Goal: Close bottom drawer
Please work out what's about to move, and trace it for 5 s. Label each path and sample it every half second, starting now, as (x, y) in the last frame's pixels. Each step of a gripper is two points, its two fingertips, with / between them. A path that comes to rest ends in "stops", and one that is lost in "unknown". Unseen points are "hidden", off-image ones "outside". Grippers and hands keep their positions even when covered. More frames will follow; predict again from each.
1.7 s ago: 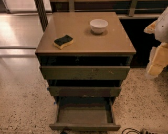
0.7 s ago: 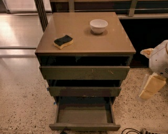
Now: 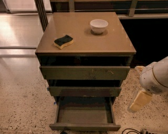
robot gripper with yellow fingers: (135, 68)/(130, 110) (130, 74)/(124, 115) (123, 83)/(119, 117) (118, 93)/(116, 114) (116, 101)/(115, 104) (112, 109)/(111, 111) (106, 118)/(106, 119) (104, 121)/(103, 123) (102, 122)/(102, 123) (100, 124)/(100, 125) (98, 128)/(97, 129)

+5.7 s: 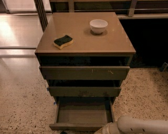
dark grey drawer: (85, 113) (85, 113) (85, 113) (85, 113) (85, 113) (85, 113) (85, 113) (85, 113) (85, 112) (85, 110) (85, 107)
robot gripper with yellow fingers: (94, 133)/(94, 133) (92, 133)/(91, 133) (91, 133)/(90, 133) (90, 133)/(90, 133) (91, 133)/(91, 133) (90, 133)/(89, 133) (87, 133)/(87, 133) (86, 130)/(86, 131) (86, 128)/(86, 130) (86, 125)/(86, 127) (87, 121)/(87, 123)

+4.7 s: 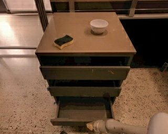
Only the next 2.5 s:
dark grey drawer: (85, 109) (85, 105) (85, 103) (85, 100) (85, 98) (85, 96)
robot gripper with yellow fingers: (87, 124)/(87, 126) (87, 120)/(87, 122) (87, 117)/(87, 119) (87, 113)/(87, 115) (86, 110)/(86, 112) (85, 108)/(85, 110)

